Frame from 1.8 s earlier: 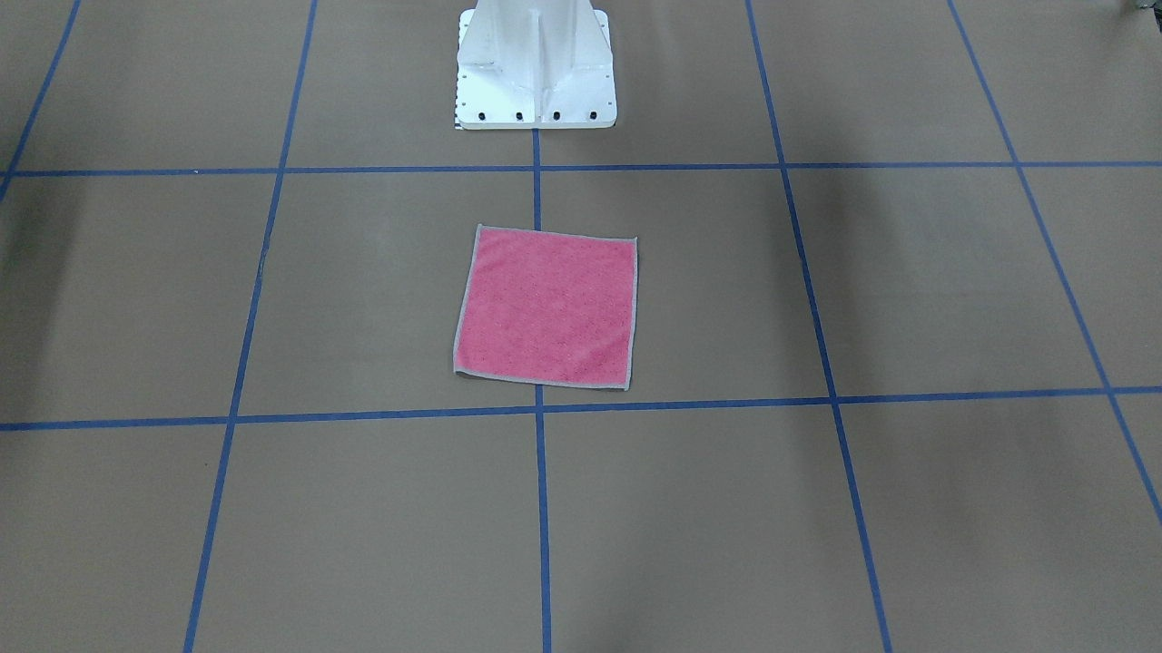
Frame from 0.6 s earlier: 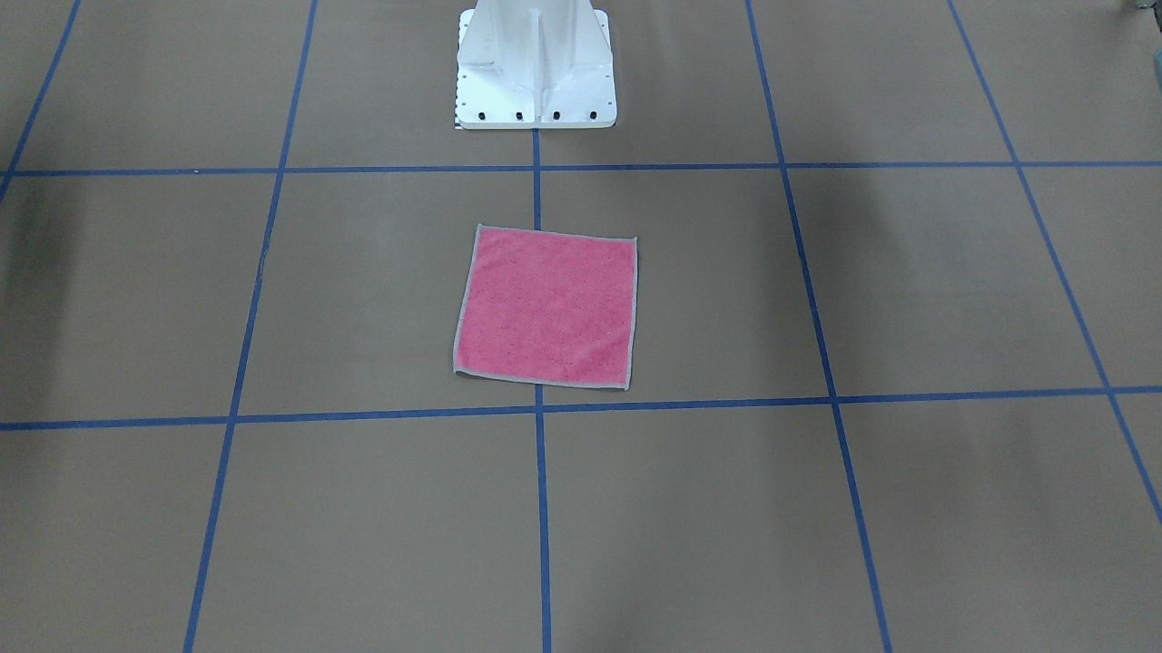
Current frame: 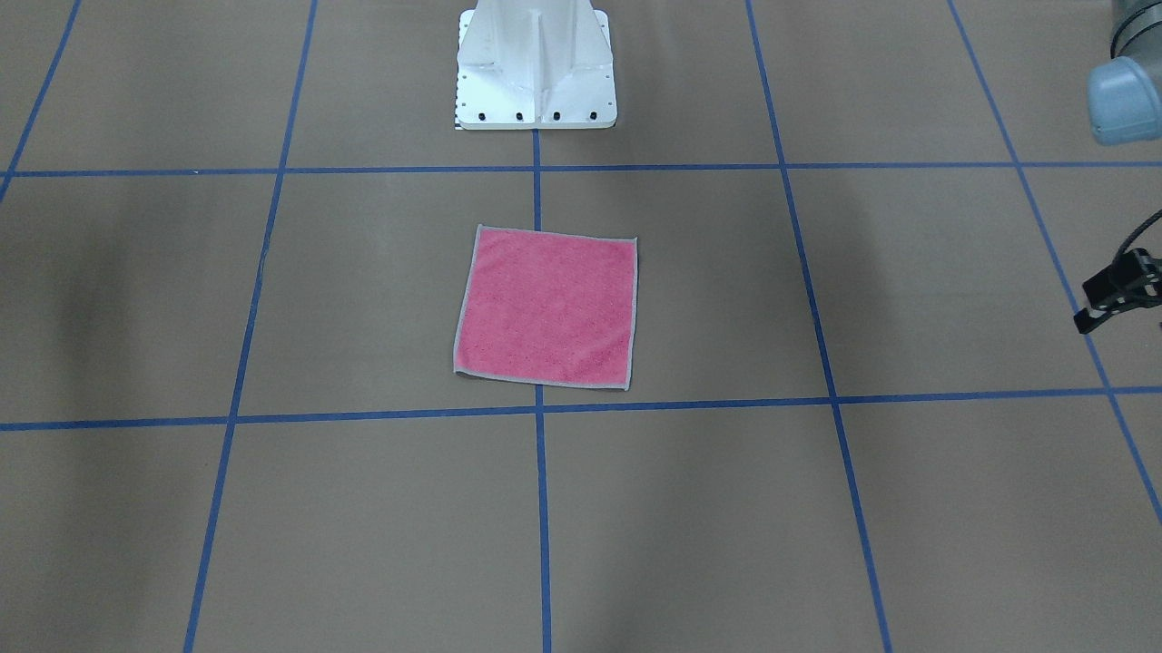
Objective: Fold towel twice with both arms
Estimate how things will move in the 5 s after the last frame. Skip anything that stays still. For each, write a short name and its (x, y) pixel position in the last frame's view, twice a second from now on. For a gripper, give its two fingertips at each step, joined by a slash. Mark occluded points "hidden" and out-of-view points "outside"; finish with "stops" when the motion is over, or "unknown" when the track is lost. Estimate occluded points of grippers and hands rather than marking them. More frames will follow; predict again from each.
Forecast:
robot's left gripper: outside/(1085, 326) (935, 336)/(870, 332) (787, 313)/(734, 319) (710, 266)/(660, 273) (666, 244)/(616, 250) (657, 244)/(610, 251) (654, 251)/(609, 258) (648, 251)/(609, 257) (637, 243)/(603, 247) (635, 244)/(609, 247) (635, 247)/(614, 250)
robot's right gripper: outside (53, 369)/outside (202, 356)/(146, 355) (302, 307)/(254, 313) (401, 264)/(354, 270) (454, 247)/(405, 253) (467, 238)/(418, 244) (470, 234)/(421, 241) stops

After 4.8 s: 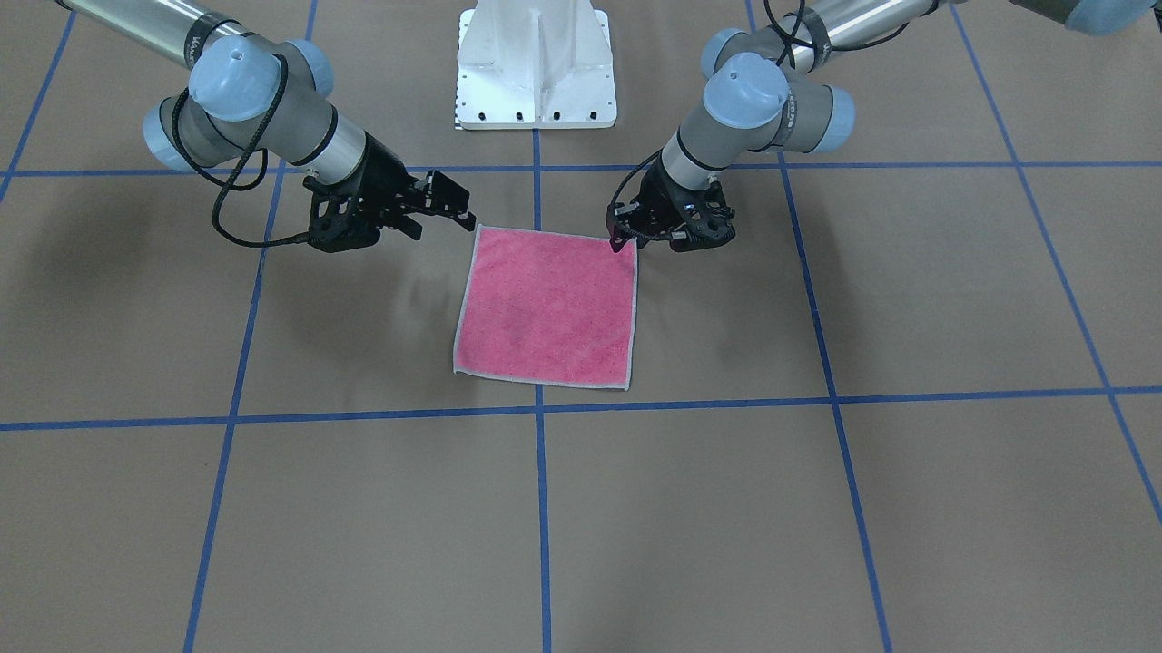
robot's right gripper: (473, 226)/(424, 235) (473, 226)/(423, 235) (473, 226)/(424, 235) (471, 226)/(422, 235) (475, 220)/(426, 229) (489, 212)/(441, 218) (499, 214)/(451, 214) (501, 219)/(459, 217) (505, 225)/(470, 224) (501, 232)/(467, 230) (500, 234)/(467, 232)

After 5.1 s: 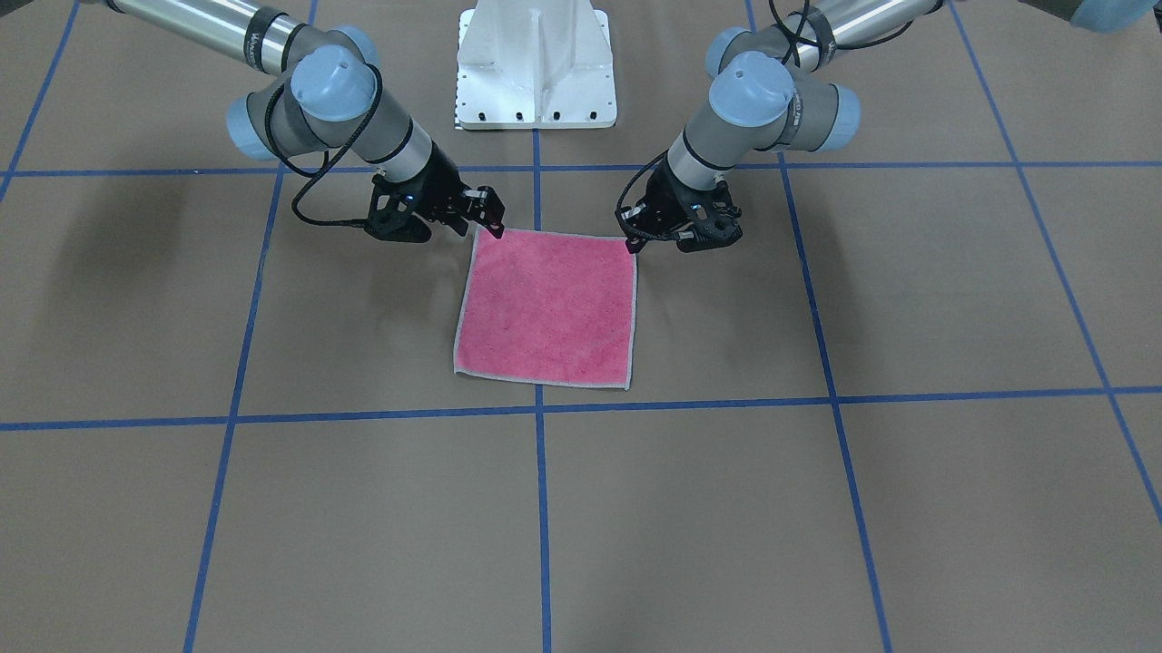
pink and grey towel: (548, 307) (548, 307) (548, 307) (548, 307) (548, 307) (548, 307) (548, 307) (548, 309) (547, 317) (546, 327) (546, 337)
robot's left gripper: (629, 250)/(629, 250) (629, 250)/(629, 250) (629, 250)/(628, 250) (629, 250)/(629, 250) (628, 250)/(628, 250) (628, 250)/(627, 250) (626, 251)/(625, 251) (624, 260)/(624, 260) (625, 275)/(624, 275) (636, 296)/(635, 296) (619, 308)/(619, 308)
robot's right gripper: (501, 234)/(468, 232) (503, 234)/(469, 232) (501, 234)/(473, 232) (501, 234)/(473, 232) (499, 234)/(476, 233) (495, 234)/(482, 233) (490, 232)/(490, 232) (486, 237)/(486, 237) (474, 256)/(474, 256) (466, 276)/(466, 276) (467, 303)/(467, 303)

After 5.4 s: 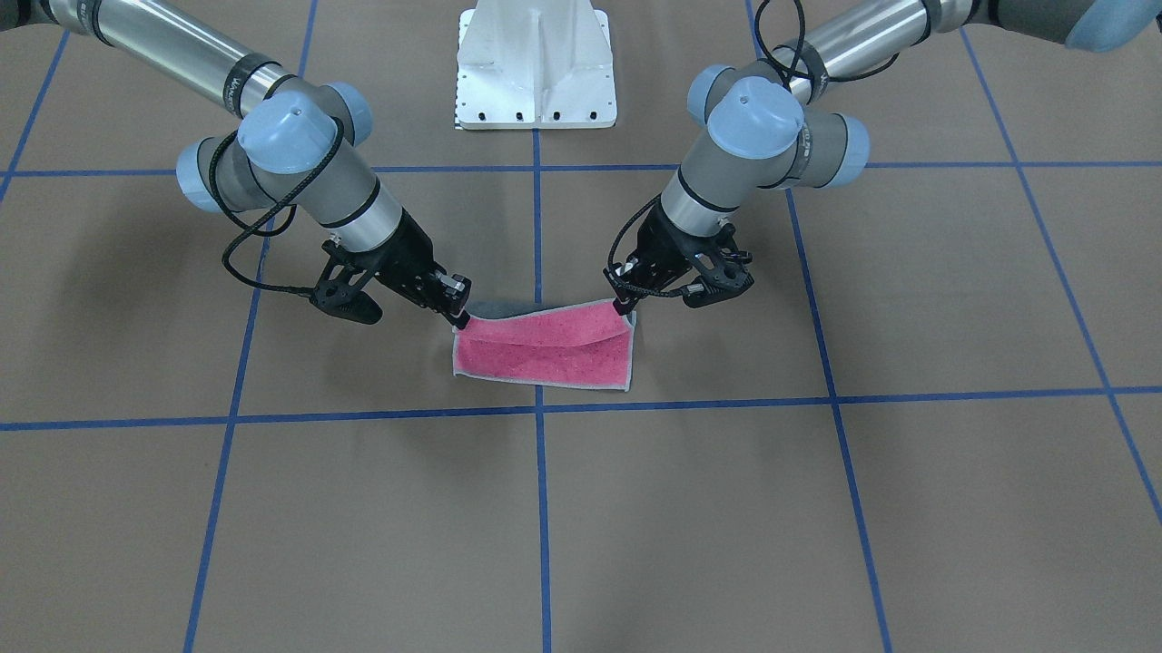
robot's left gripper: (619, 311)/(618, 311) (626, 319)/(626, 319) (630, 325)/(630, 325) (628, 331)/(628, 332) (624, 338)/(624, 339) (626, 341)/(626, 341) (628, 344)/(628, 344) (627, 345)/(627, 346) (626, 353)/(626, 353) (626, 371)/(626, 371) (646, 379)/(630, 388)
robot's right gripper: (465, 324)/(465, 324) (460, 336)/(459, 336) (465, 345)/(464, 344) (462, 347)/(462, 347) (461, 350)/(460, 350) (461, 352)/(460, 352) (476, 356)/(441, 346) (483, 352)/(434, 339) stops

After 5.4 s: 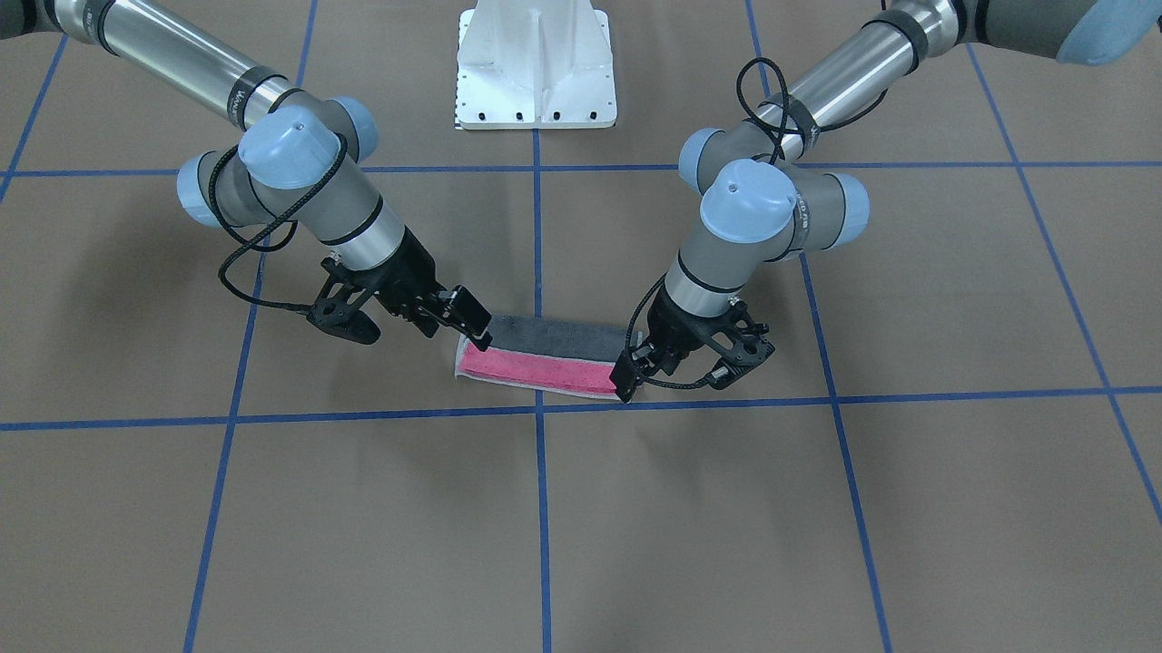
robot's left gripper: (660, 374)/(621, 398) (635, 369)/(606, 385) (626, 362)/(599, 376) (627, 363)/(600, 377) (629, 363)/(592, 382) (622, 372)/(580, 393) (613, 375)/(571, 396) (612, 386)/(566, 410) (612, 398)/(563, 423) (610, 407)/(560, 434) (625, 424)/(575, 452)
robot's right gripper: (487, 346)/(438, 334) (486, 344)/(437, 332) (485, 345)/(436, 332) (485, 344)/(436, 332) (484, 344)/(435, 332) (484, 344)/(435, 332) (482, 345)/(432, 333) (474, 341)/(425, 329) (448, 332)/(399, 320) (433, 327)/(385, 315) (434, 318)/(386, 307)

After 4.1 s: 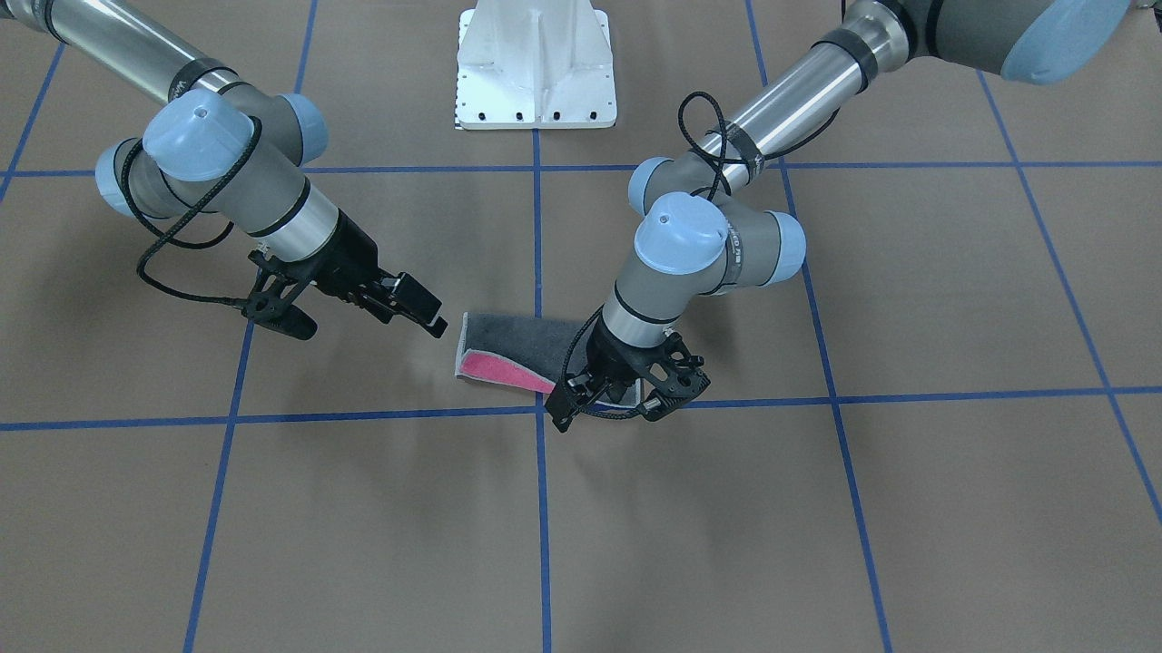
pink and grey towel: (550, 359) (549, 361) (549, 362) (548, 363) (548, 363) (548, 363) (548, 363) (548, 363) (548, 363) (541, 342) (531, 312)
robot's left gripper: (609, 401)/(560, 427) (612, 410)/(562, 437) (632, 428)/(581, 457) (669, 424)/(619, 455) (715, 412)/(667, 440) (719, 412)/(671, 440) (719, 412)/(671, 439) (719, 412)/(671, 440) (720, 412)/(672, 440) (720, 413)/(672, 440) (735, 417)/(687, 446)
robot's right gripper: (442, 332)/(394, 320) (432, 325)/(384, 312) (435, 318)/(387, 307) (455, 322)/(407, 309) (468, 327)/(421, 313) (482, 335)/(434, 320) (493, 343)/(444, 327) (496, 340)/(450, 326) (490, 339)/(461, 330) (480, 331)/(480, 331) (477, 278)/(476, 278)

